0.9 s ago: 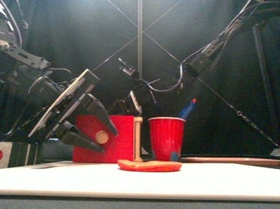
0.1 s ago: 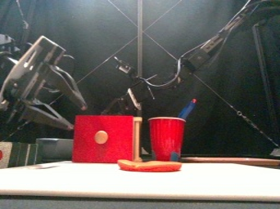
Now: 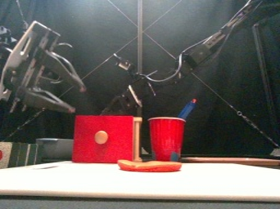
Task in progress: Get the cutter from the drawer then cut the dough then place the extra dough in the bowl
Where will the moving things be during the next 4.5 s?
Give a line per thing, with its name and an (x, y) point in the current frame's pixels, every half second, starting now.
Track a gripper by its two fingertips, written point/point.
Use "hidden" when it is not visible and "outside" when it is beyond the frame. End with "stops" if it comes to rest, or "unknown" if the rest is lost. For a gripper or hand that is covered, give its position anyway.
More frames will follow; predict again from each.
robot's left gripper: (65, 111)/(80, 83) (75, 81)/(77, 54) (75, 53)/(66, 33) (74, 48)/(63, 28) (74, 50)/(63, 29) (74, 54)/(65, 34) (73, 56)/(64, 37) (73, 60)/(65, 41) (72, 62)/(65, 43) (74, 65)/(68, 47)
robot's right gripper: (101, 111)/(101, 111) (104, 85)/(104, 85) (116, 100)/(118, 102) (110, 109)/(114, 113) (109, 115)/(112, 118) (110, 115)/(113, 118) (105, 110)/(110, 114) (102, 118)/(107, 120) (102, 113)/(104, 114) (115, 72)/(116, 75)

